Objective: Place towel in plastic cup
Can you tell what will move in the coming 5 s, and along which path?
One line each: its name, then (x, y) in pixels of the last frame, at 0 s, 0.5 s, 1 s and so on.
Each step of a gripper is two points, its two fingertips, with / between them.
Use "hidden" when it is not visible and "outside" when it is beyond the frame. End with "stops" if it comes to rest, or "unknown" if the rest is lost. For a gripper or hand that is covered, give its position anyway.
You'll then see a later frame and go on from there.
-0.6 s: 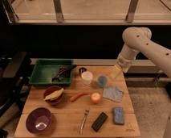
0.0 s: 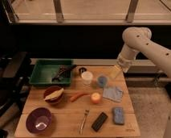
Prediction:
robot's right gripper: (113, 79)/(125, 72) (113, 79)/(125, 72) (113, 79)/(125, 72) (114, 80)/(125, 73) (113, 84)/(124, 77) (112, 84)/(124, 78) (112, 84)/(124, 78) (114, 87)/(127, 83) (116, 90)/(129, 87) (117, 93)/(126, 92) (121, 92)/(122, 91)

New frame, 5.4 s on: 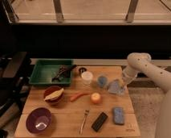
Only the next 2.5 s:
blue-grey towel: (117, 88) (112, 79) (105, 75) (101, 77) (102, 79) (102, 79)
robot's right gripper: (122, 86)/(123, 86) (118, 76)/(118, 76) (109, 72)/(109, 72) (106, 75)/(107, 74) (105, 78)/(112, 76) (103, 78)/(115, 75)

